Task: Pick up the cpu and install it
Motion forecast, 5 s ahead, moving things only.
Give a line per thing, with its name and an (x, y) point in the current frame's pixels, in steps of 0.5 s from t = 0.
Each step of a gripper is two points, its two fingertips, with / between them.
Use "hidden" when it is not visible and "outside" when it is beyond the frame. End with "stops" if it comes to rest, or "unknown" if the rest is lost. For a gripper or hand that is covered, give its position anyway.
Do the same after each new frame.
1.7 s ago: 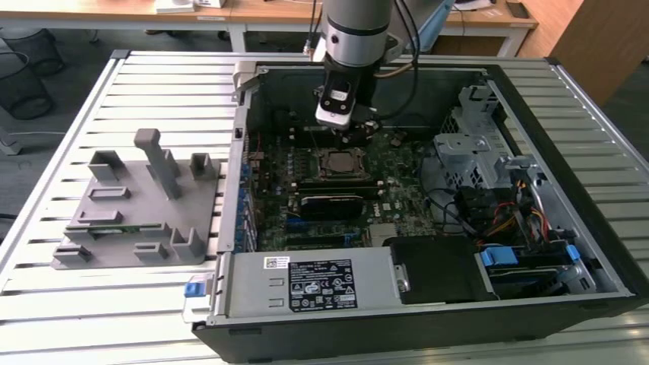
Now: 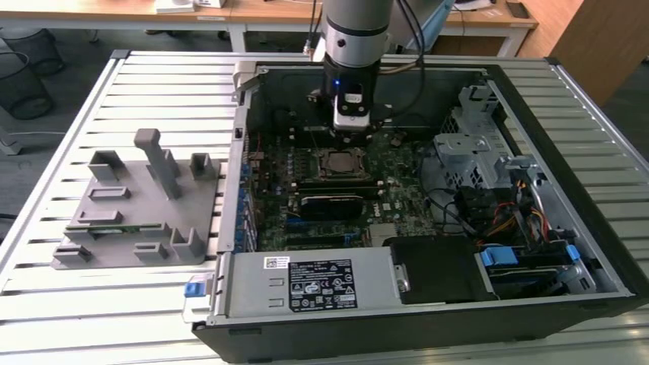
gripper: (340, 152)/(340, 152) (340, 152)/(339, 152) (340, 152)/(339, 152) (339, 152)/(339, 152) (339, 152)/(339, 152) (339, 152)/(339, 152) (339, 152)/(339, 152) (334, 152)/(334, 152) (330, 152)/(330, 152) (327, 152)/(327, 152) (320, 153)/(320, 153)

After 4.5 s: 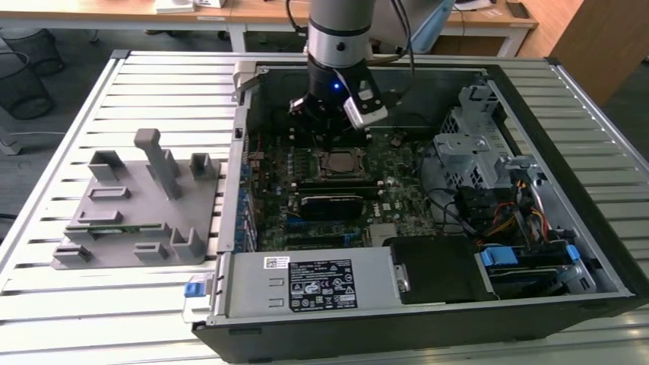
gripper: (327, 152)/(327, 152) (320, 153)/(320, 153) (315, 151)/(314, 151) (310, 149)/(310, 149) (305, 147)/(305, 147) (304, 145)/(303, 145) (303, 143)/(302, 143) (301, 140)/(300, 140) (299, 138)/(299, 138) (299, 136)/(299, 136) (299, 133)/(299, 133)

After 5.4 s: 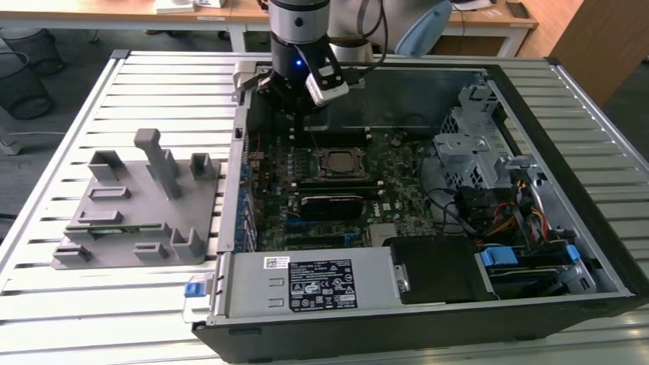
thin metal CPU socket lever: (313, 139) (313, 139) (314, 138) (317, 137) (321, 137) (332, 140) stops
gripper: (299, 132)/(299, 132) (299, 132)/(299, 132) (302, 132)/(302, 132) (310, 132)/(310, 132) (316, 131)/(316, 131) (320, 130)/(320, 130) (321, 127)/(320, 127) (321, 128)/(321, 128) (322, 131)/(322, 131) (327, 132)/(327, 132) (330, 134)/(330, 134)

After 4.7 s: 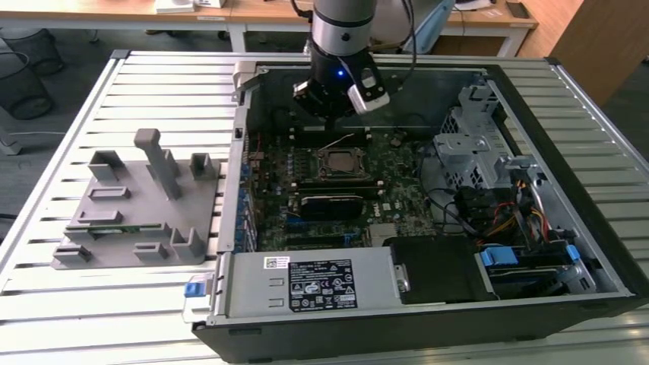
gripper: (328, 133)/(328, 133) (331, 135)/(331, 135) (333, 137)/(332, 137) (333, 138)/(332, 138) (334, 139)/(334, 139) (337, 139)/(337, 139) (339, 139)/(339, 139) (341, 139)/(340, 139) stops

